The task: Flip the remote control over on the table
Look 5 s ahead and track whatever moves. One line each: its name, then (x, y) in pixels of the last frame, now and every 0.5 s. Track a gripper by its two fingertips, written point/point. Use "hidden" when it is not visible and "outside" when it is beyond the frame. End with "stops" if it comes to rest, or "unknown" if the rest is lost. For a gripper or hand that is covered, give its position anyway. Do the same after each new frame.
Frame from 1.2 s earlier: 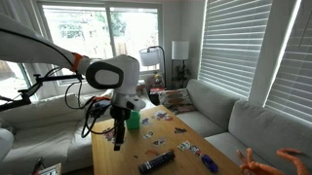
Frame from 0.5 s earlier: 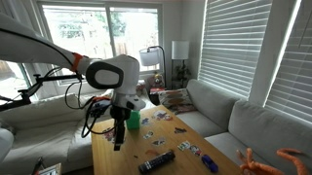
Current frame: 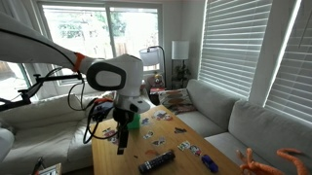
gripper: (120, 154)/(119, 140) (143, 159)/(138, 144) (154, 160)/(146, 145) (155, 161)/(147, 146) (162, 164)/(152, 148) (162, 168)/(152, 149) (163, 173)/(153, 151) (163, 171)/(155, 152) (163, 170)/(155, 152) (164, 169)/(157, 153) (164, 169)/(158, 155)

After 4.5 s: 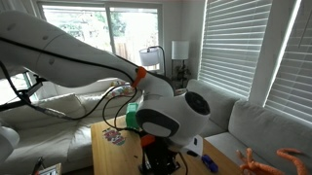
black remote control: (156, 162) (156, 162) (157, 162) (157, 161) (162, 159) (164, 157) (161, 156) stops
gripper: (164, 169)/(157, 153) (164, 169)/(158, 155) (163, 167)/(159, 157) (162, 164)/(159, 158) (167, 163)/(164, 159) (169, 160)/(166, 157) (169, 159)/(164, 153) (169, 157)/(161, 148) (172, 154)/(161, 142) (169, 148)/(157, 135) (163, 142)/(152, 130)

